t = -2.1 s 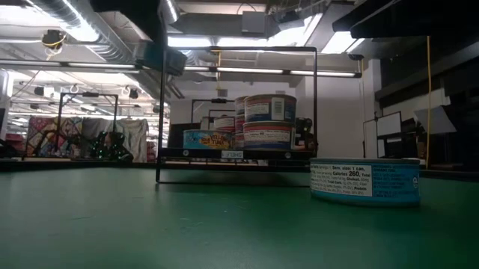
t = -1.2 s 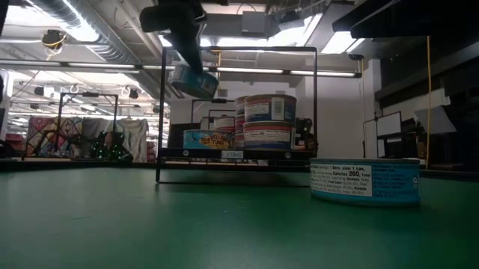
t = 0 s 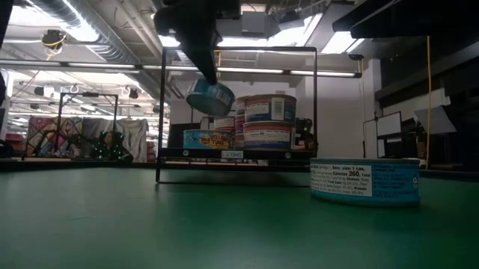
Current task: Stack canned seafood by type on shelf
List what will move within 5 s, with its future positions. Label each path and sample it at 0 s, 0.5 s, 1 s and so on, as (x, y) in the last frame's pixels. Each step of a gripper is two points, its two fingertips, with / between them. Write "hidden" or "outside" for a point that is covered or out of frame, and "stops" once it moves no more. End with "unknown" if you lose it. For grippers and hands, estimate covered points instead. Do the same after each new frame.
blue tuna can: (210, 97) (210, 111) (209, 114) (208, 114) (211, 122) stops
robot's left gripper: (214, 82)/(214, 82) (213, 96)/(213, 96) (211, 100)/(211, 100) (211, 101)/(211, 101) (212, 102)/(210, 103) (226, 84)/(224, 84) (243, 45)/(241, 43) (247, 7)/(245, 2) outside outside outside
robot's right gripper: (355, 14)/(337, 14) (355, 15)/(337, 14) (355, 15)/(337, 14) (355, 15)/(337, 14) (356, 15)/(337, 14) (355, 15)/(337, 14) (373, 6)/(342, 11) outside outside/(389, 81) outside/(392, 141) (476, 181)/(401, 152)

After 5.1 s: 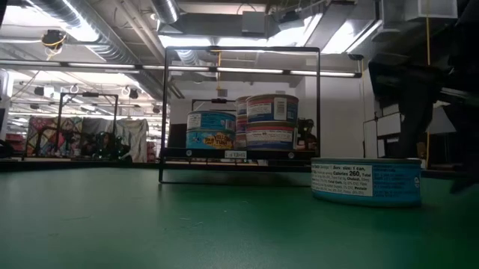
blue tuna can: (366, 182) (368, 182) (369, 181) (368, 170) (350, 154) (328, 146) (309, 122) (294, 102) (283, 90) (277, 70) (275, 6)
robot's left gripper: outside outside outside outside outside (305, 54)/(289, 50) (304, 79)/(289, 85) (297, 77)/(284, 88) (294, 74)/(286, 81) (282, 58)/(272, 63) outside
robot's right gripper: (467, 178)/(404, 153) (436, 165)/(413, 155) (424, 155)/(423, 155) (420, 146)/(420, 145) (385, 113)/(384, 113) (344, 107)/(344, 107) (324, 72)/(324, 72) (302, 26)/(302, 26) (300, 19)/(300, 21) outside outside

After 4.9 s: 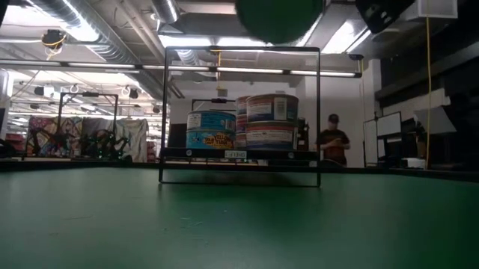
blue tuna can: (279, 3) (260, 18) (241, 33) (222, 48) (174, 84) (202, 85) (208, 69) (200, 52) (196, 61) (200, 82) (206, 95)
robot's left gripper: outside outside (234, 25)/(231, 28) (229, 41)/(227, 42) (172, 82)/(167, 85) (210, 77)/(206, 81) (213, 73)/(209, 78) (207, 49)/(203, 53) (196, 53)/(192, 59) (203, 76)/(197, 85) (207, 90)/(199, 100)

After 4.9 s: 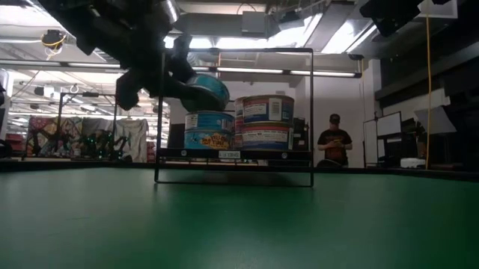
blue tuna can: (204, 94) (212, 99) (213, 99) (213, 104) stops
robot's left gripper: (204, 89)/(197, 98) (210, 91)/(200, 102) (210, 92)/(200, 104) (204, 96)/(194, 106) (195, 63)/(188, 69) (181, 16)/(177, 6) outside outside outside outside outside
robot's right gripper: outside outside outside outside outside outside outside/(363, 1) outside outside outside outside

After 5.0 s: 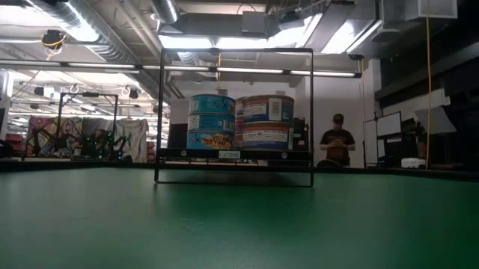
blue tuna can: hidden hidden hidden hidden hidden (469, 149) (459, 143) (435, 136) (417, 130) stops
green albacore tuna can: hidden hidden hidden hidden hidden (471, 178) (464, 178) (459, 178) stops
robot's right gripper: outside outside outside outside outside outside outside (467, 113)/(467, 113) (435, 95)/(435, 95) stops

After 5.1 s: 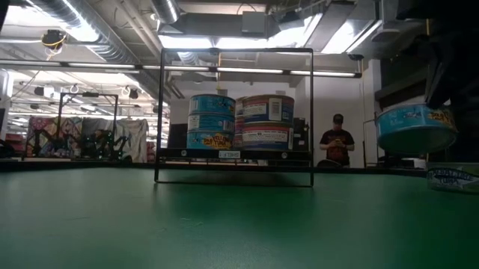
blue tuna can: (417, 129) (414, 127) (411, 125) (406, 122) (407, 119) (409, 116) (408, 111) (409, 110) (422, 91) (384, 14) hidden
robot's left gripper: outside (414, 22)/(423, 49) (407, 68)/(414, 97) (416, 61)/(424, 91) (410, 76)/(415, 106) (410, 76)/(416, 105) (406, 80)/(411, 108) (407, 86)/(410, 106) (423, 65)/(428, 88) outside outside
robot's right gripper: (438, 94)/(438, 94) (436, 91)/(436, 92) (430, 85)/(430, 85) (425, 79)/(425, 79) (426, 76)/(426, 76) (430, 72)/(430, 72) (428, 63)/(428, 63) (429, 60)/(428, 60) (471, 39)/(445, 58) (473, 13)/(450, 33) (471, 10)/(448, 30)

